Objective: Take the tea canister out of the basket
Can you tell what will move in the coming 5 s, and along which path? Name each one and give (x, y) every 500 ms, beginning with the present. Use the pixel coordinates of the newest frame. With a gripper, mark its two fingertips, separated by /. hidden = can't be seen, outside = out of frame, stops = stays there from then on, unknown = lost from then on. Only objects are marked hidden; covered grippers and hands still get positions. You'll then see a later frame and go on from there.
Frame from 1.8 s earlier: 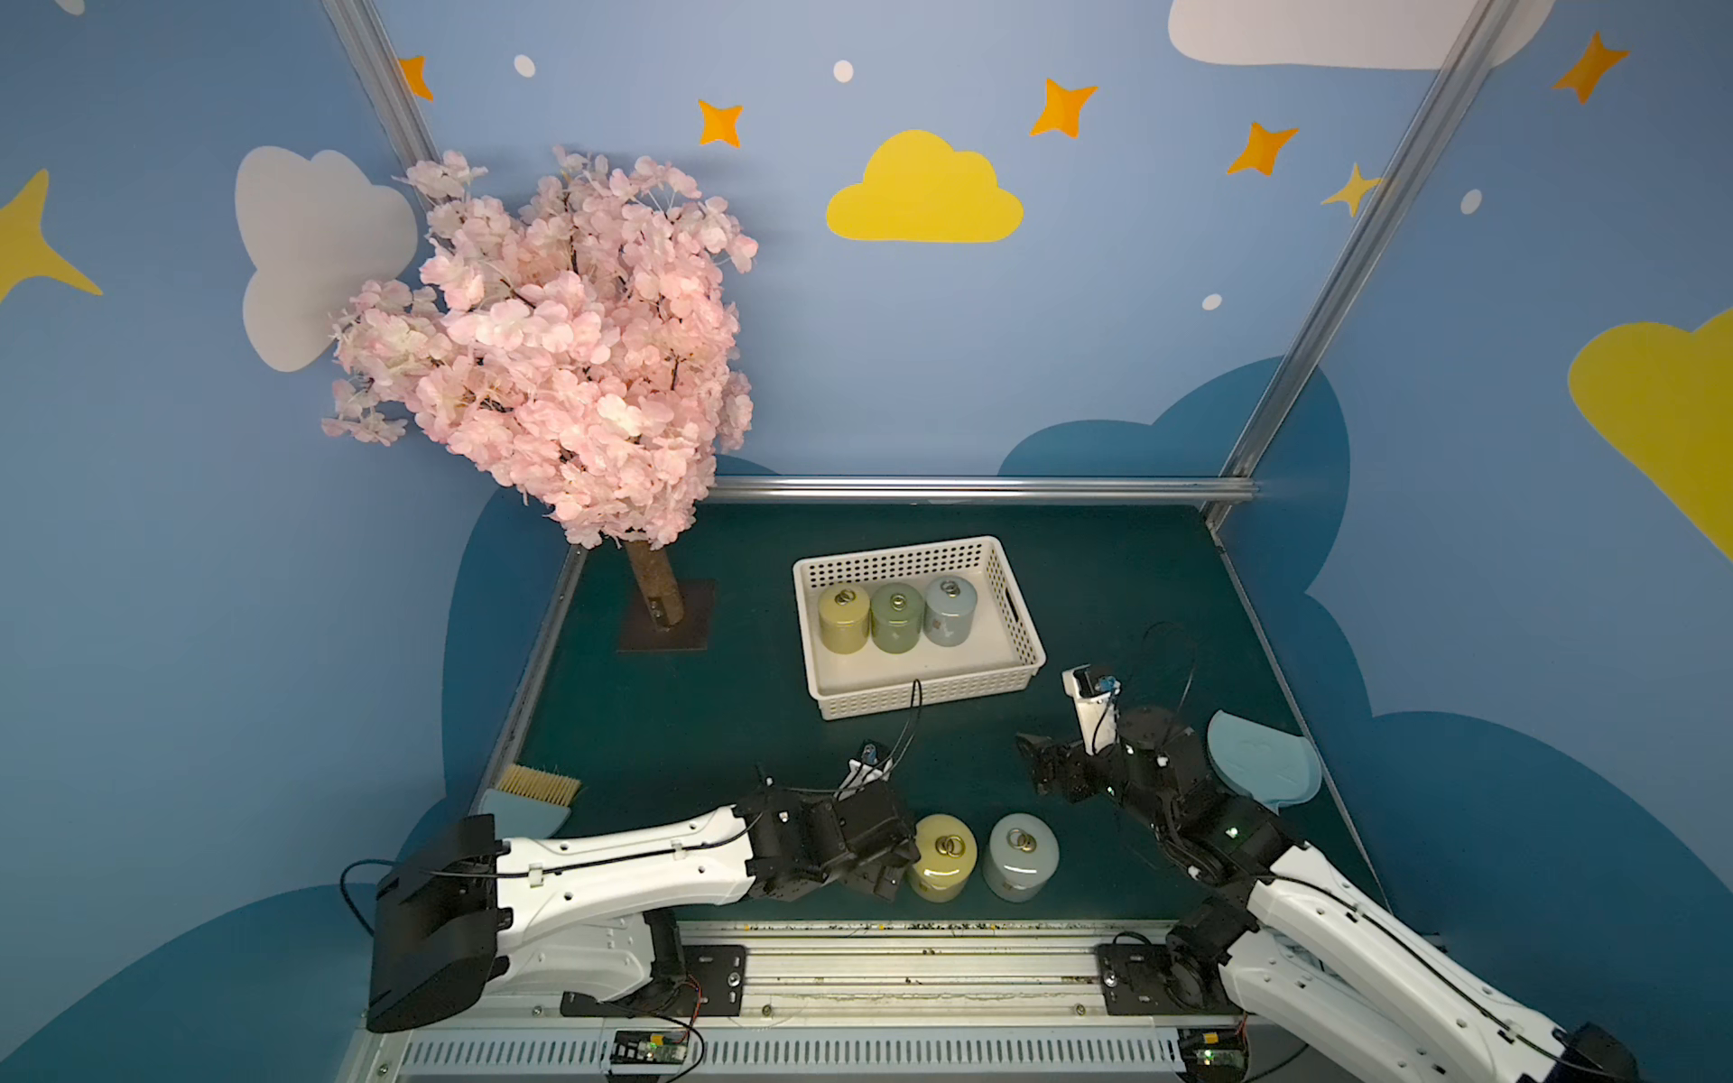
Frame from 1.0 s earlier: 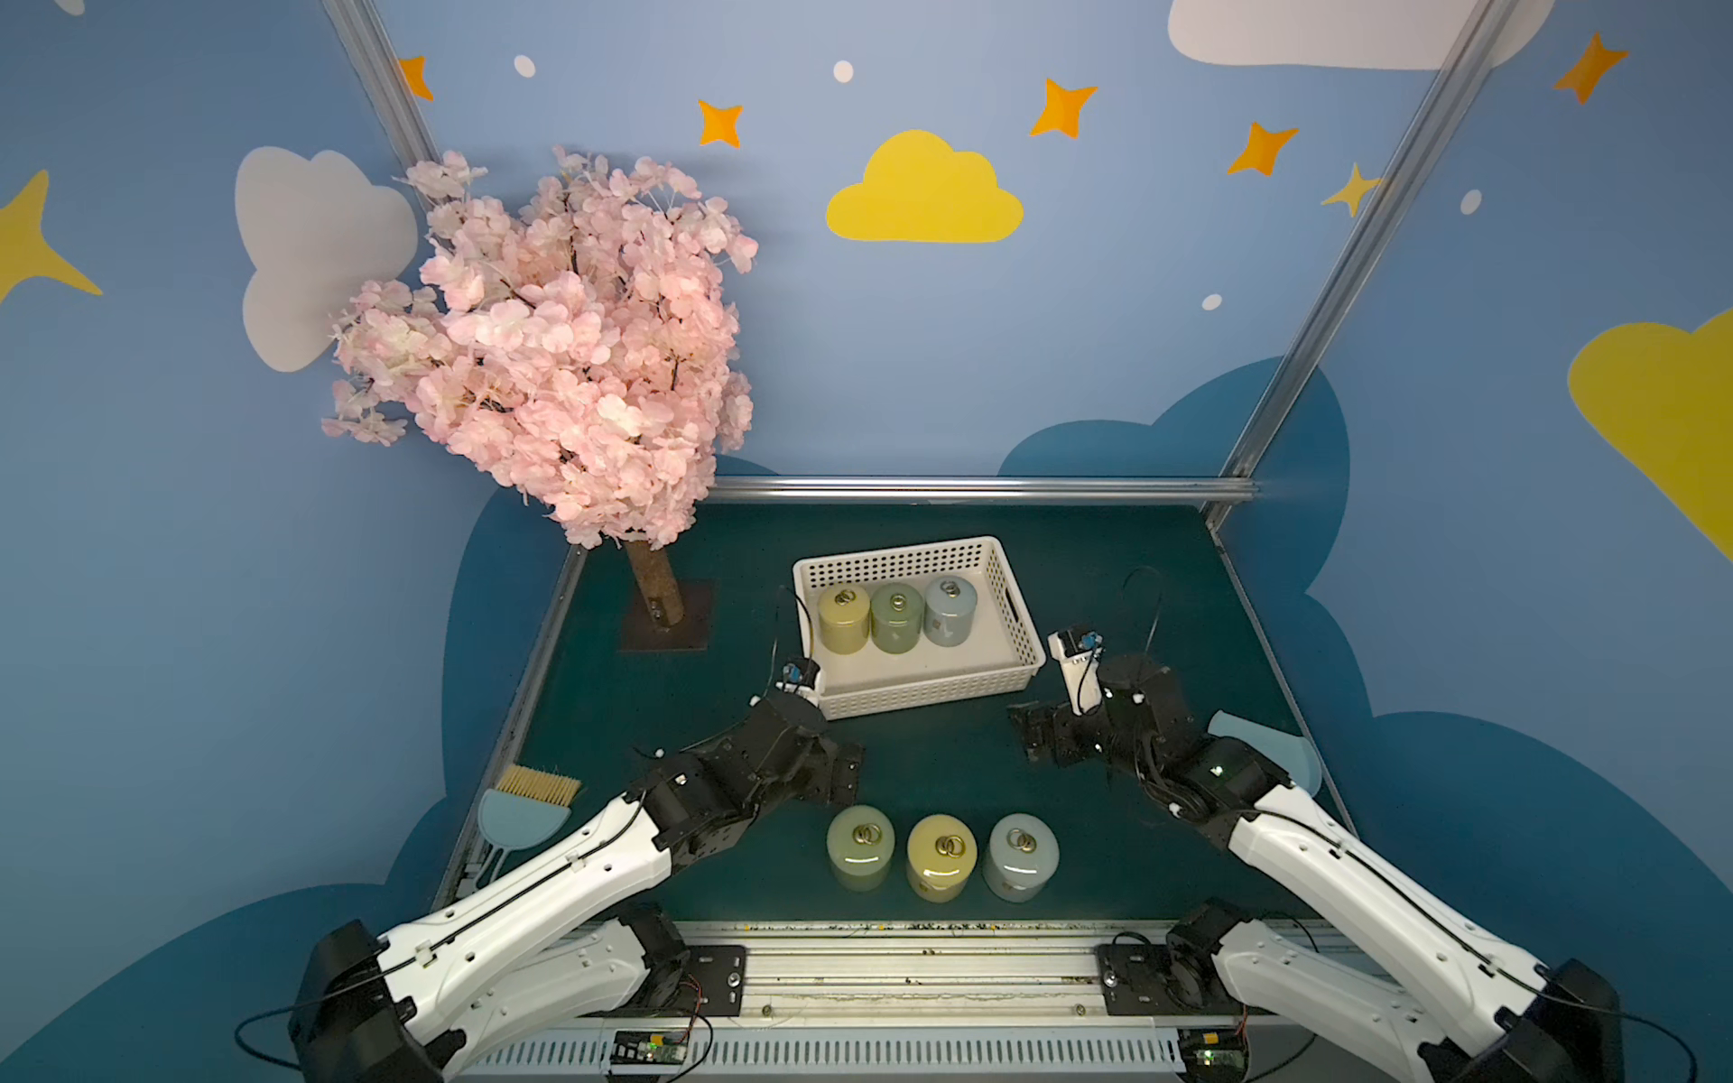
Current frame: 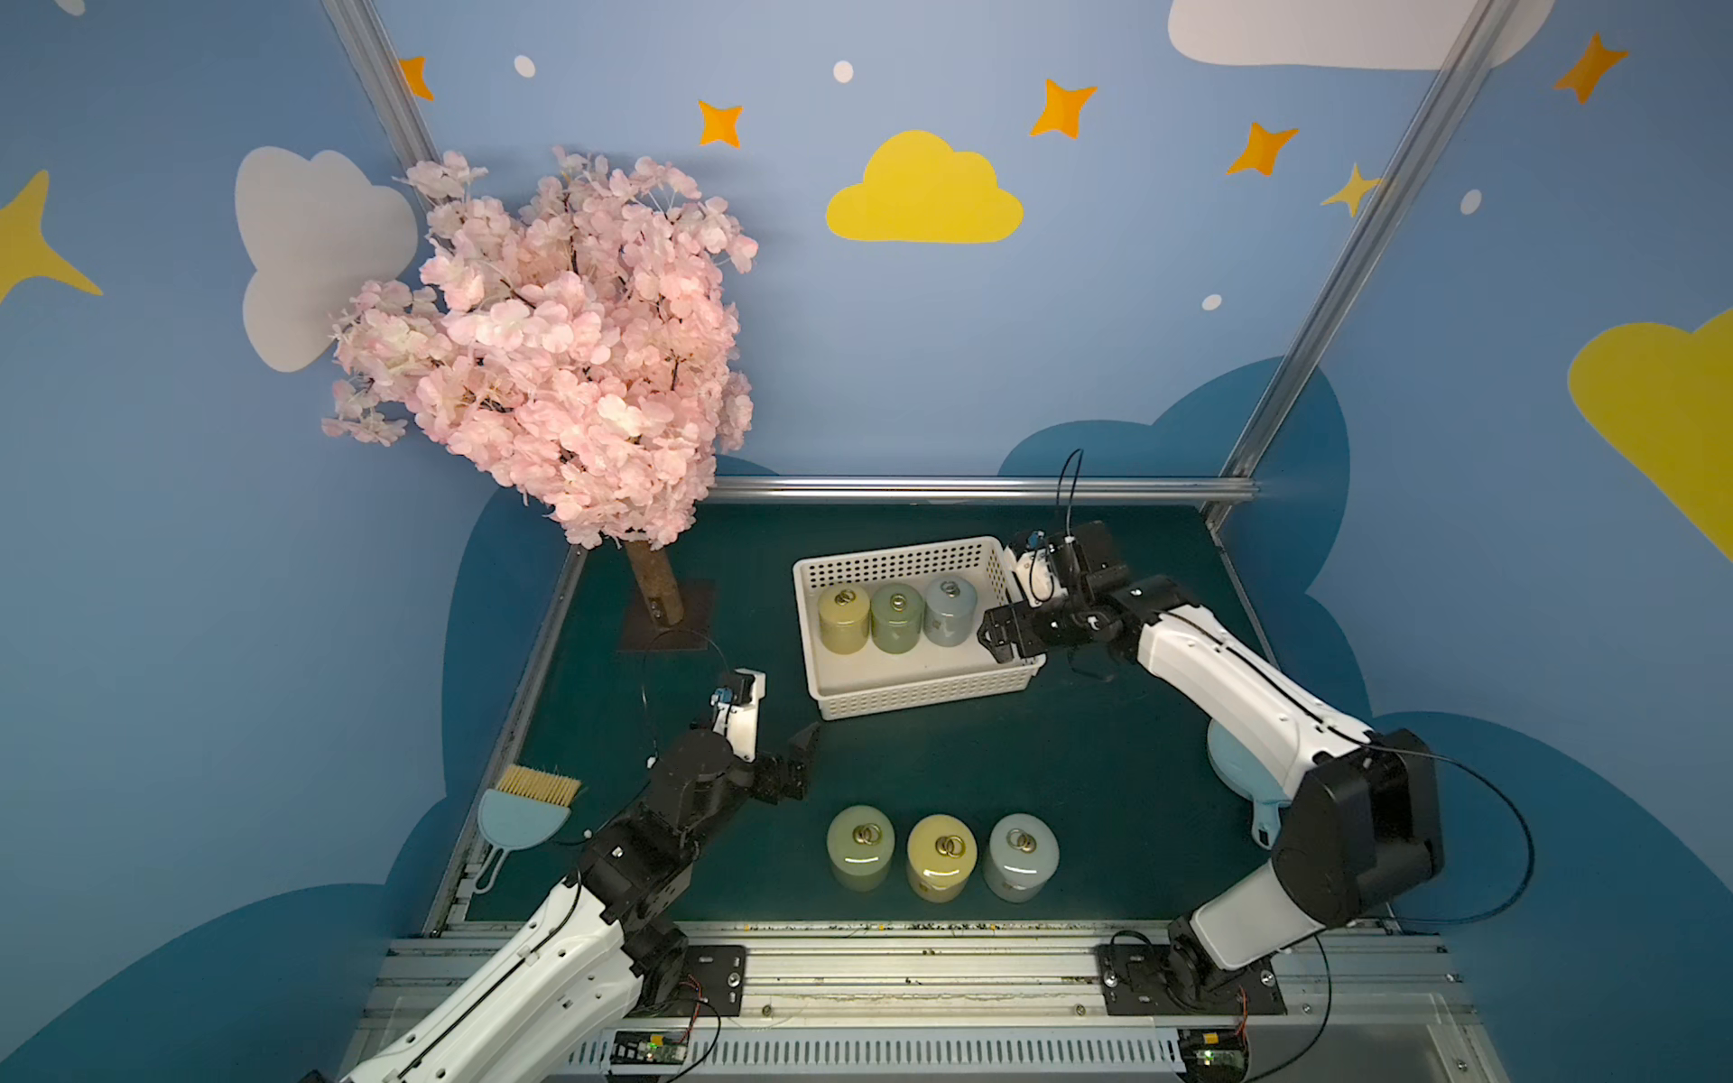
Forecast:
pale blue tea canister: (950, 609) (950, 609) (950, 609) (950, 609) (950, 609) (950, 609) (951, 608) (953, 602) (957, 602) (971, 617) (995, 656)
robot's right gripper: (981, 636)/(1035, 621) (956, 619)/(1007, 606) (939, 614)/(989, 600) (927, 610)/(976, 595) (927, 609)/(975, 593) (929, 608)/(971, 594) (930, 610)/(973, 595) (931, 604)/(974, 586) (936, 602)/(981, 582) (951, 616)/(999, 596) (976, 656)/(1026, 637)

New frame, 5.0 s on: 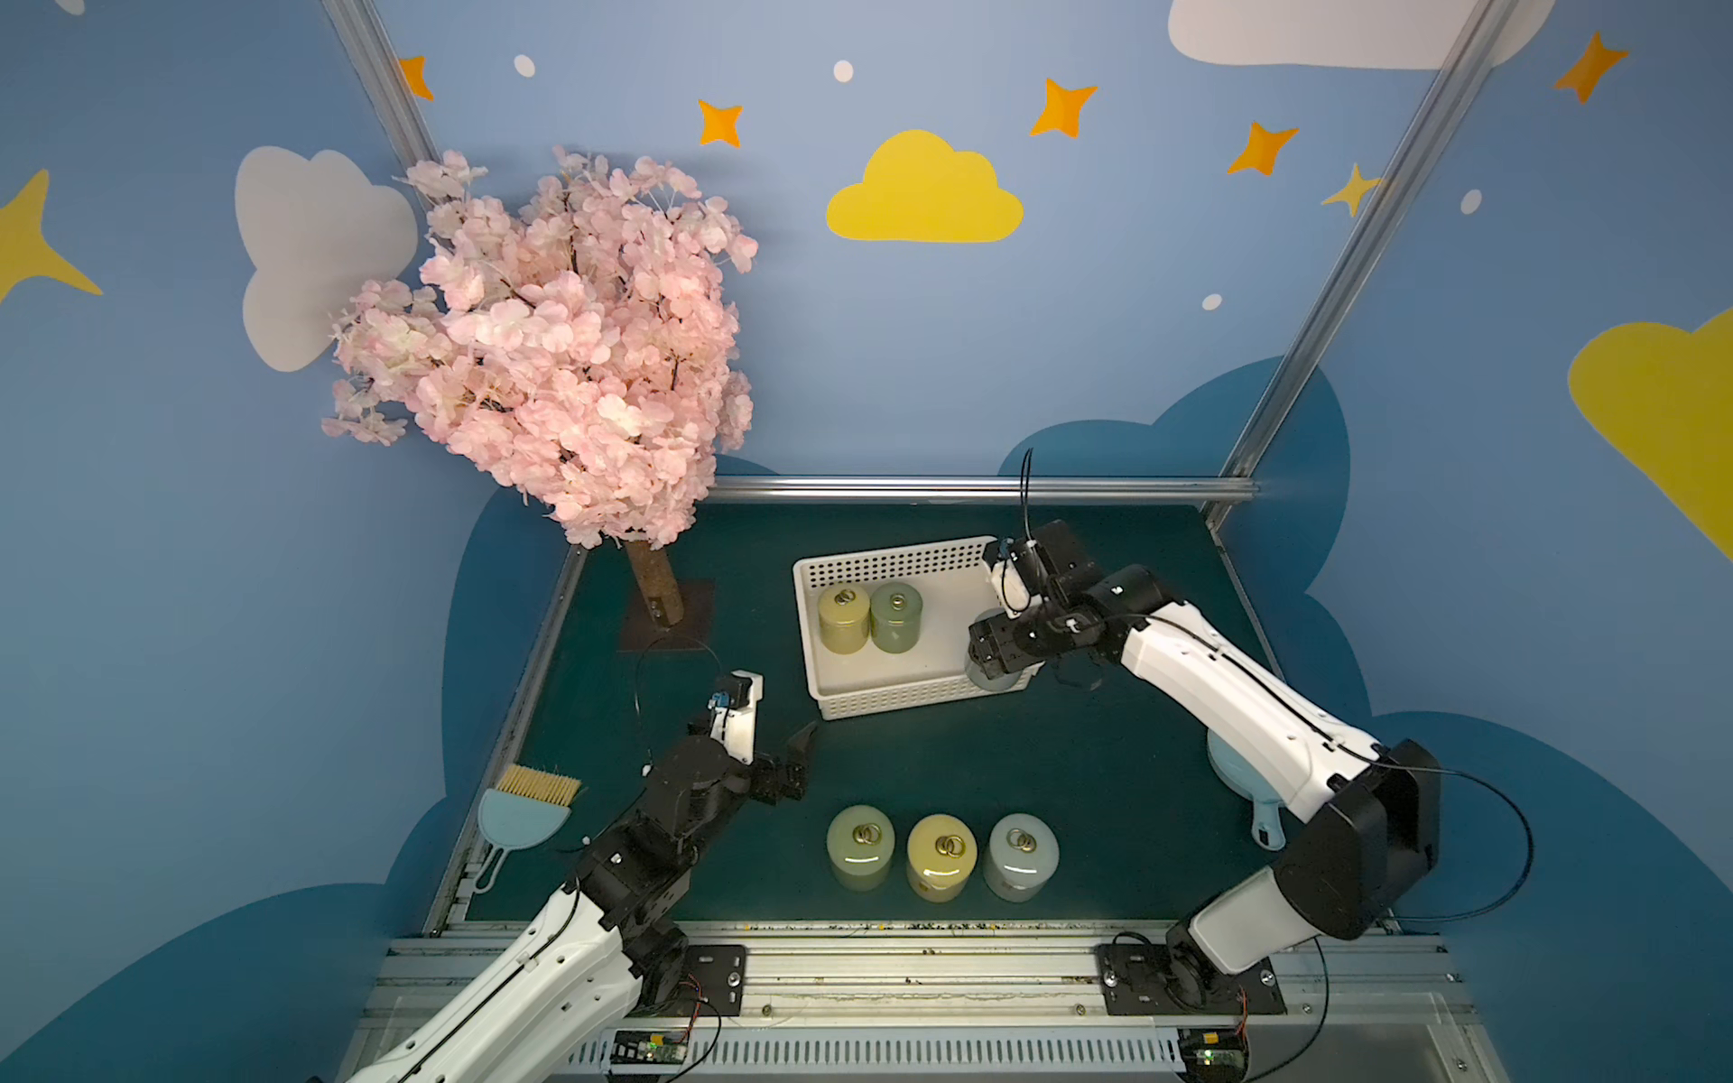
pale blue tea canister: (994, 653) (1010, 698) (1013, 734) (1010, 750) (1013, 764) stops
robot's left gripper: (750, 714)/(815, 731) (748, 713)/(814, 730) (747, 713)/(814, 729) (747, 715)/(813, 731) (747, 715)/(813, 731) (747, 715)/(813, 731) (747, 715)/(813, 731) (747, 715)/(813, 731) (748, 715)/(814, 732) (767, 687)/(833, 707) (804, 649)/(870, 667)
robot's right gripper: (974, 653)/(1024, 634) (994, 696)/(1045, 678) (994, 732)/(1046, 714) (990, 749)/(1043, 734) (993, 761)/(1046, 747) (990, 767)/(1042, 754) (990, 772)/(1043, 760) (984, 773)/(1045, 759) (981, 766)/(1043, 752) (996, 739)/(1058, 724) (1009, 732)/(1070, 712)

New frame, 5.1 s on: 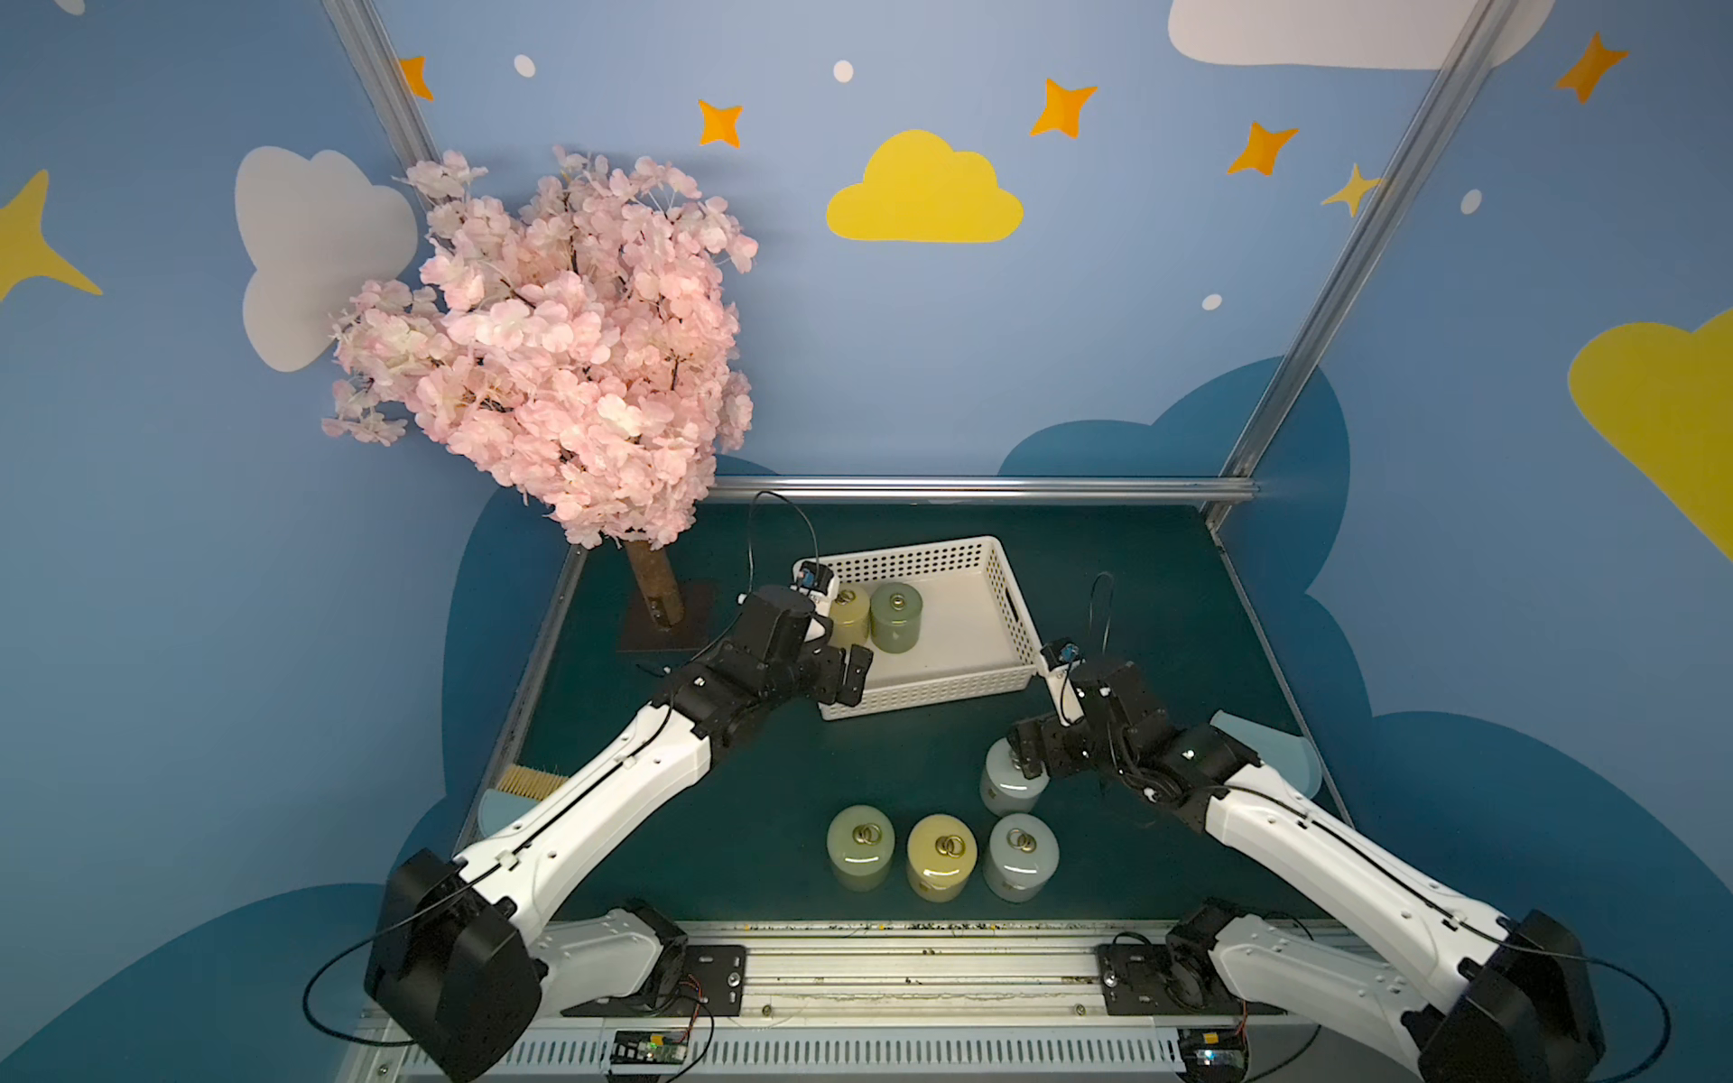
robot's left gripper: (803, 643)/(869, 660) (807, 622)/(868, 637) (846, 602)/(899, 629) (874, 585)/(917, 618) (880, 588)/(920, 625) (882, 596)/(918, 631) (883, 598)/(915, 629) (887, 591)/(919, 622) (895, 593)/(928, 624) (900, 588)/(937, 621) (890, 618)/(930, 654)

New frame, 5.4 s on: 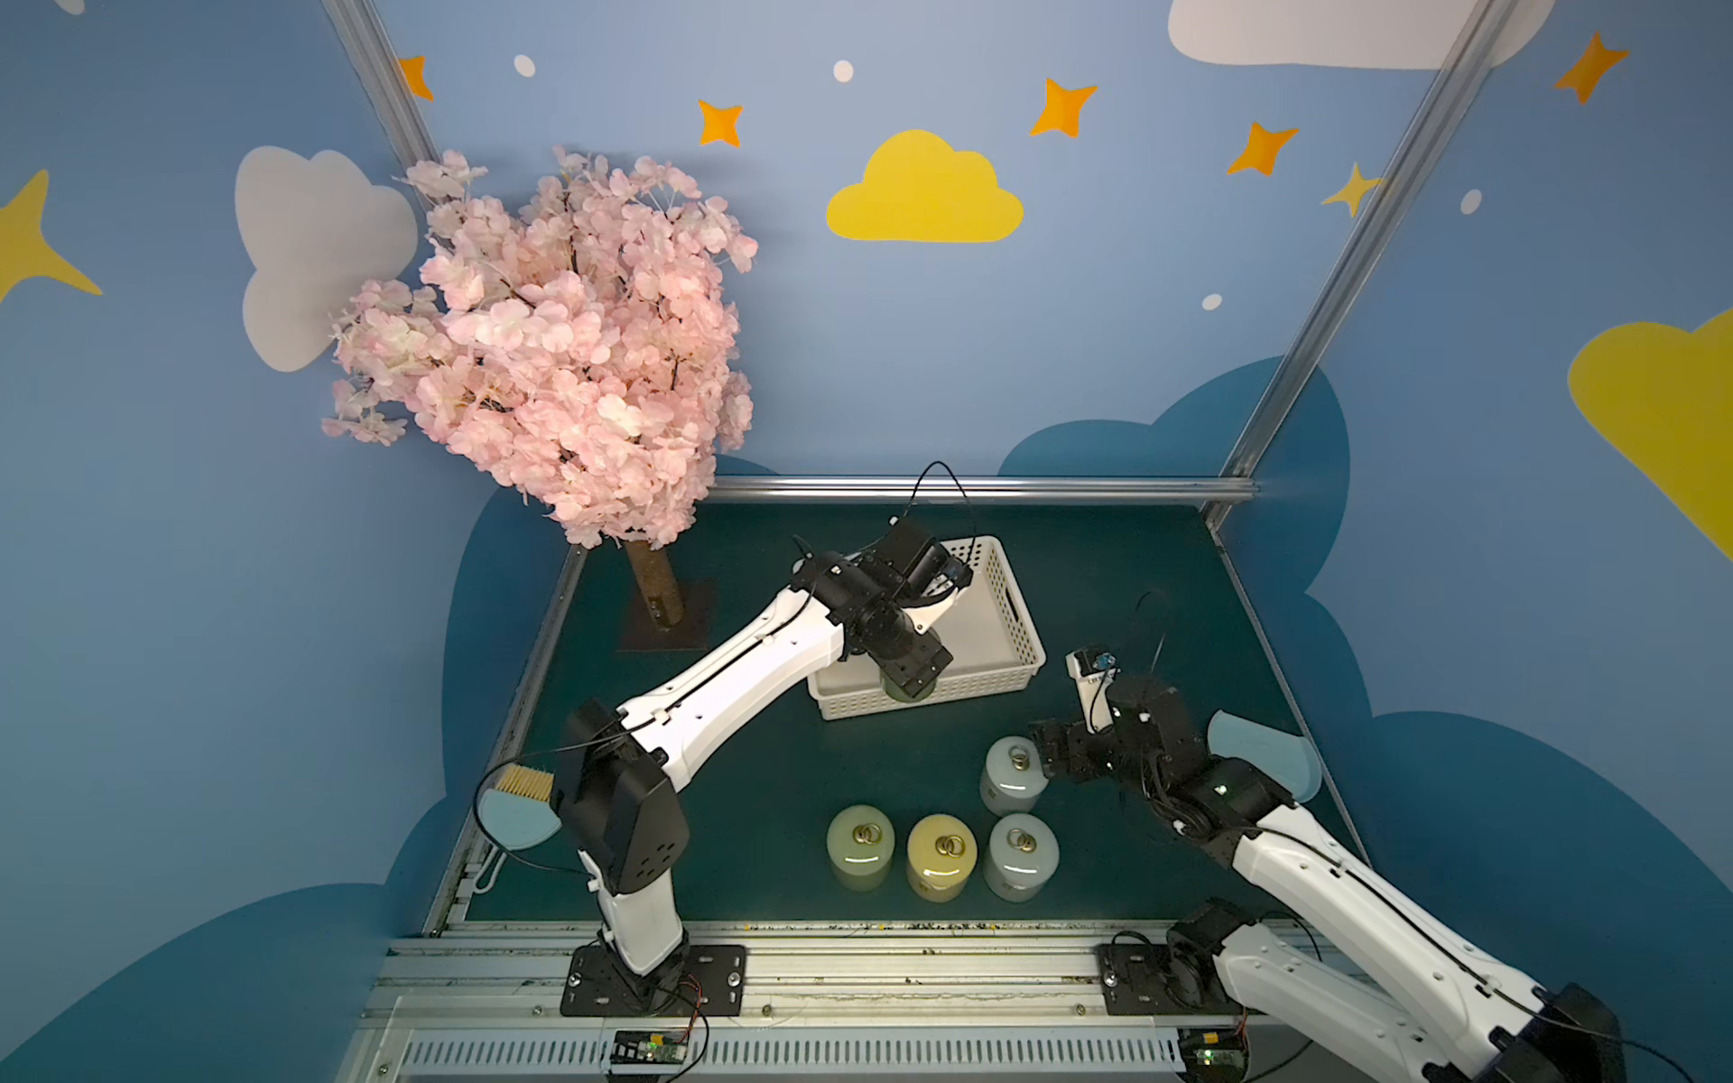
green tea canister: (907, 663) (918, 714) (933, 748) (934, 760) (934, 766) stops
robot's left gripper: (890, 637)/(931, 676) (902, 691)/(940, 736) (921, 723)/(955, 772) (921, 732)/(954, 781) (924, 739)/(957, 787) (922, 747)/(956, 795) (922, 751)/(955, 797) (927, 733)/(972, 789) (914, 707)/(966, 758) (850, 642)/(915, 670) (819, 604)/(884, 618)

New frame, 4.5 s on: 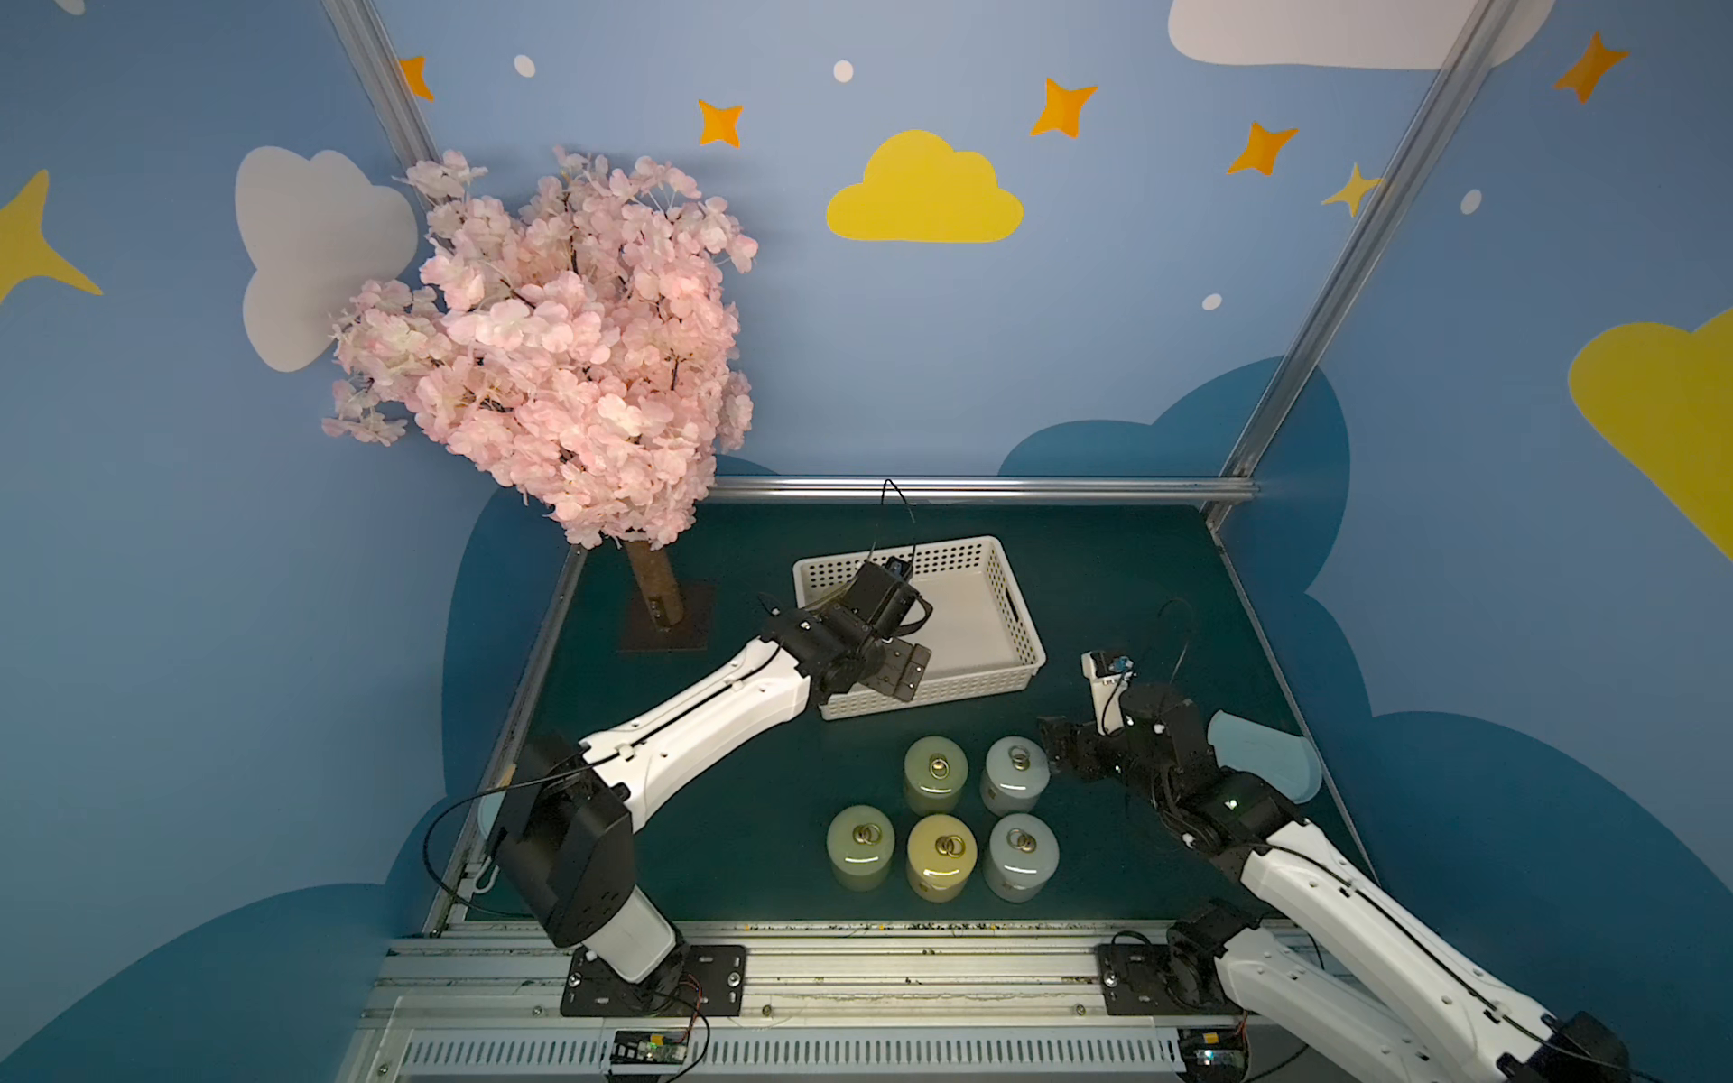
yellow tea canister: (845, 620) hidden (845, 620) (845, 620) (845, 620) (845, 621) (846, 622) (847, 623) (851, 625) (856, 634) (853, 671)
robot's left gripper: (846, 639)/(911, 666) (818, 603)/(884, 616) (815, 599)/(878, 609) (815, 601)/(875, 610) (818, 605)/(876, 614) (820, 606)/(875, 613) (824, 606)/(870, 612) (826, 609)/(872, 616) (838, 598)/(886, 609) (835, 614)/(885, 629) (832, 651)/(883, 670)

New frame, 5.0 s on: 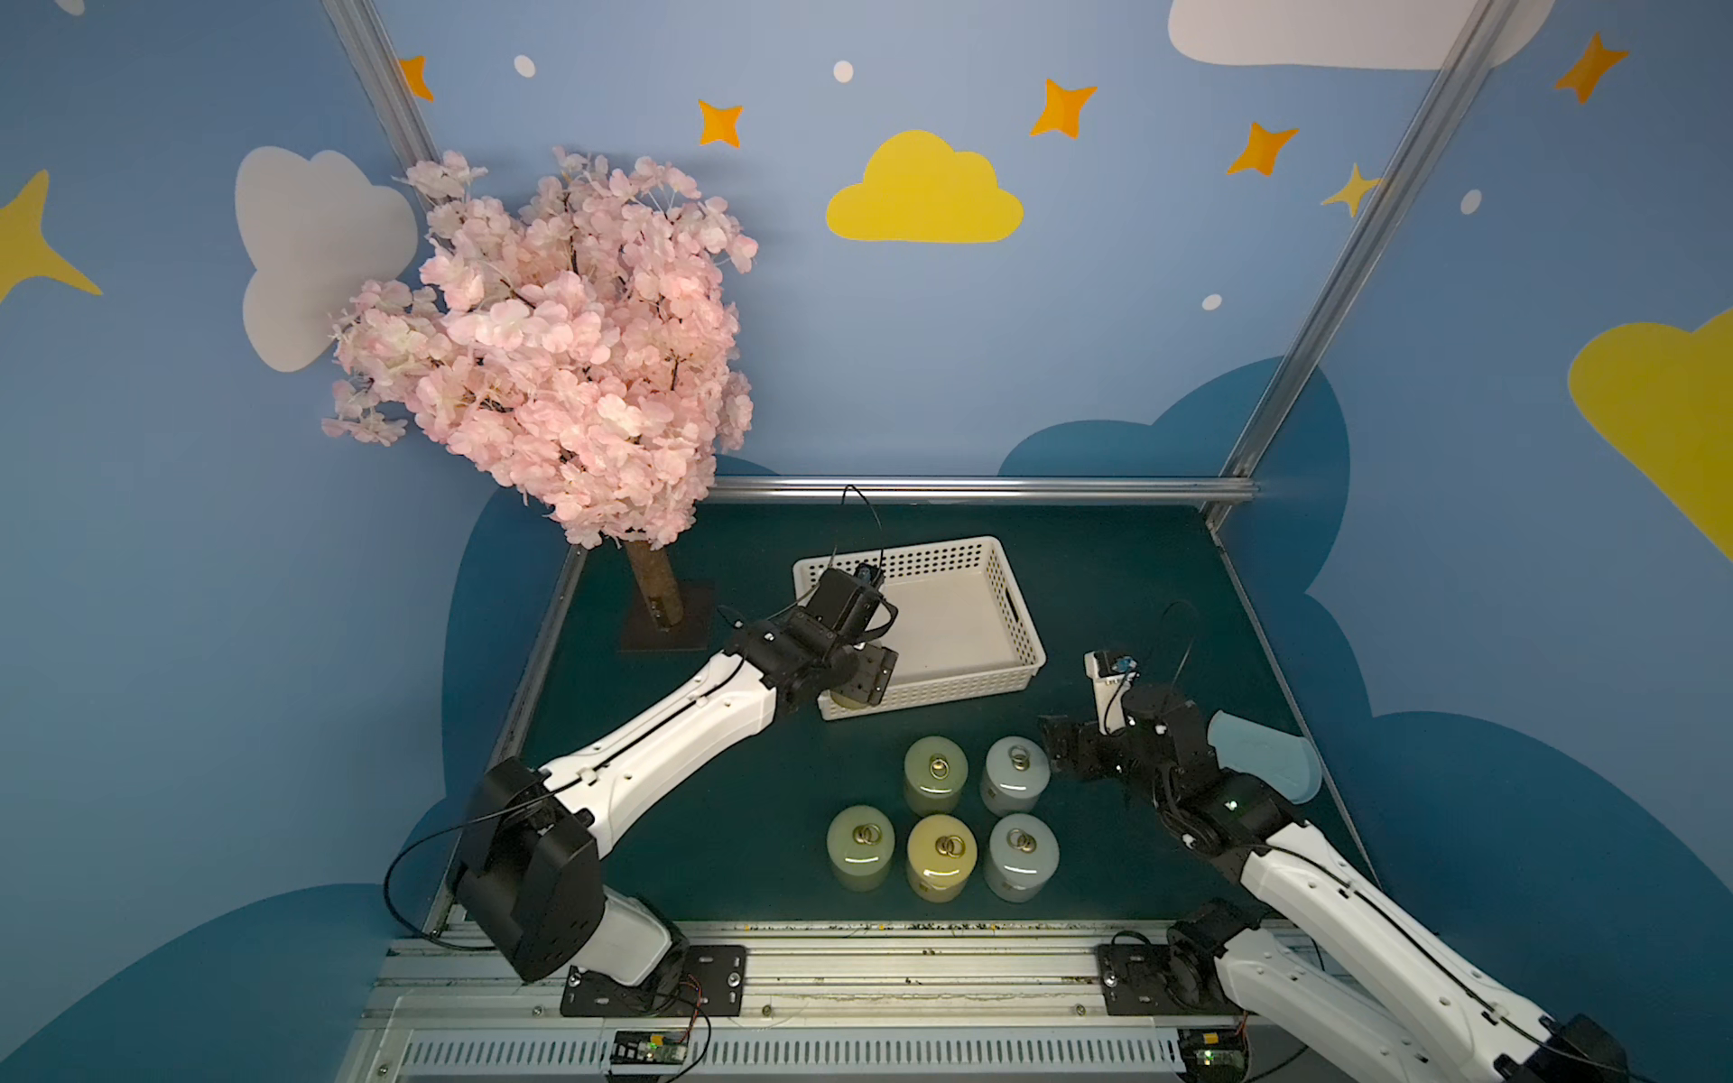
yellow tea canister: (853, 671) (850, 715) (848, 742) (851, 751) (856, 758) stops
robot's left gripper: (832, 651)/(883, 670) (833, 690)/(884, 713) (828, 718)/(879, 743) (834, 725)/(884, 749) (837, 736)/(886, 760) (838, 744)/(886, 768) (839, 746)/(887, 771) (838, 735)/(900, 763) (829, 716)/(895, 742) (751, 693)/(821, 703) (704, 695)/(774, 697)
robot's right gripper: (1044, 718)/(1108, 707) (1044, 717)/(1108, 706) (1045, 719)/(1108, 707) (1045, 718)/(1109, 707) (1045, 718)/(1109, 707) (1045, 718)/(1109, 707) (1045, 718)/(1109, 707) (1045, 718)/(1109, 707) (1051, 715)/(1116, 705) (1072, 707)/(1140, 705) (1110, 691)/(1179, 701)

